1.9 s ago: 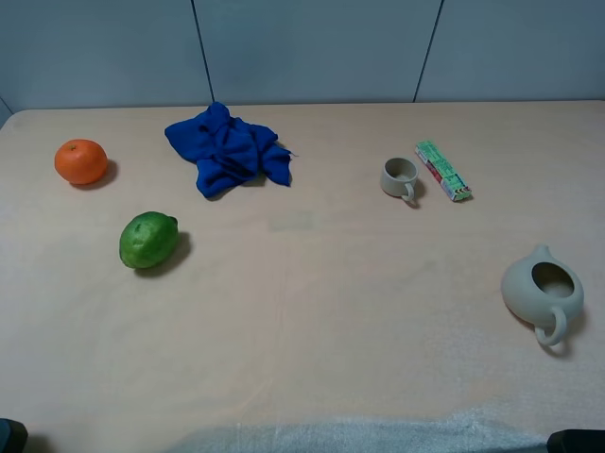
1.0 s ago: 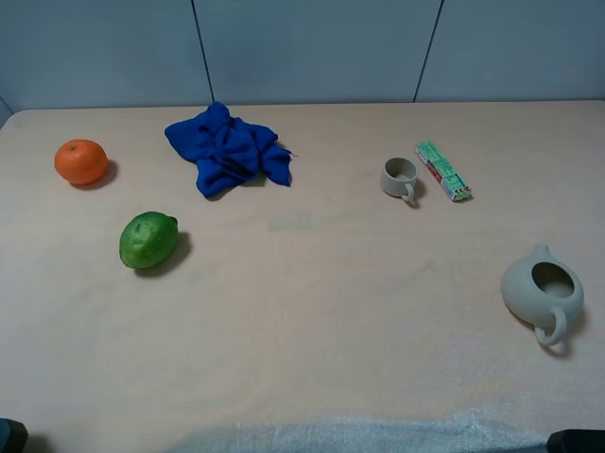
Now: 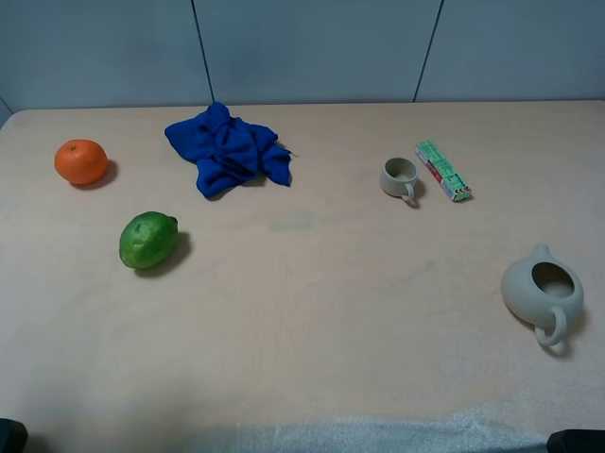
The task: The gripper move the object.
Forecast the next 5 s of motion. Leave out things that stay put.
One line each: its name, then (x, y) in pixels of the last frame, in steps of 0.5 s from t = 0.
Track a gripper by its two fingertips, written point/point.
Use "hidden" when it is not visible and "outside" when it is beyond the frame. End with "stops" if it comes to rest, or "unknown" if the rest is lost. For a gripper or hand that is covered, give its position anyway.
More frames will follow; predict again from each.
black robot gripper: outside outside outside (0, 133)/(17, 132) (0, 129)/(45, 128) (0, 134)/(74, 134) (19, 144)/(95, 143) (41, 157)/(111, 155) (54, 172)/(121, 169) (62, 177)/(121, 174) (66, 177)/(116, 173)

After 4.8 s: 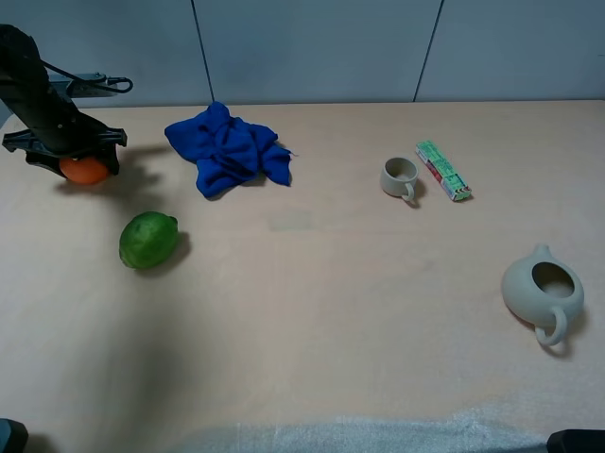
orange tangerine: (85, 162) (83, 161) (60, 138) (49, 123) (62, 106) (121, 89) (187, 94) (257, 112) (327, 130) (384, 165) (429, 217)
black robot gripper: (67, 177)/(116, 174) (65, 177)/(115, 173) (39, 157)/(97, 153) (29, 144)/(90, 138) (42, 128)/(105, 123) (100, 108)/(160, 108) (164, 111)/(224, 114) (235, 126)/(293, 135) (306, 141)/(361, 155) (362, 173)/(415, 193) (405, 220)/(456, 248)

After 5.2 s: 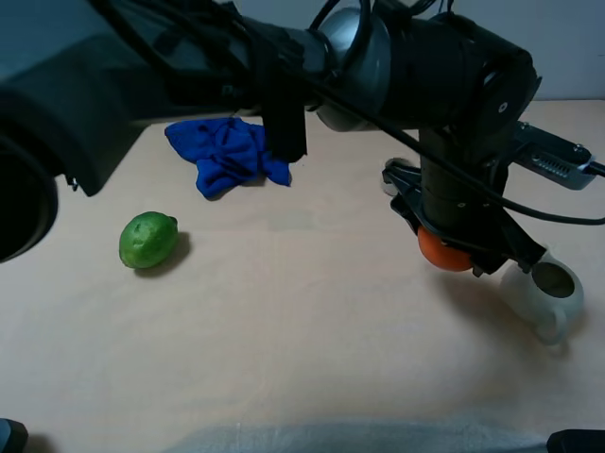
orange tangerine: (450, 242) (461, 275) (457, 291) (459, 290) (459, 293) (459, 297) stops
black robot gripper: (425, 243)/(475, 274) (438, 275)/(486, 310) (434, 286)/(476, 325) (436, 285)/(478, 325) (432, 282)/(483, 327) (428, 280)/(487, 330) (424, 273)/(490, 329) (415, 252)/(492, 317) (388, 214)/(470, 281) (371, 128)/(470, 187) (281, 78)/(378, 149)

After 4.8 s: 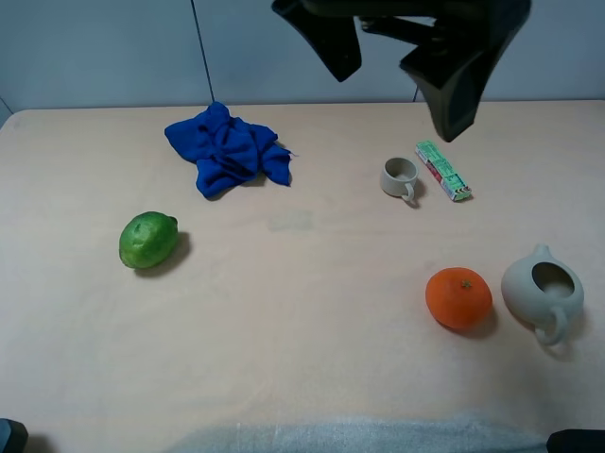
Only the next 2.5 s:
black robot gripper: (340, 81)/(448, 142) (154, 71)/(229, 165) (57, 65)/(115, 177) outside outside outside

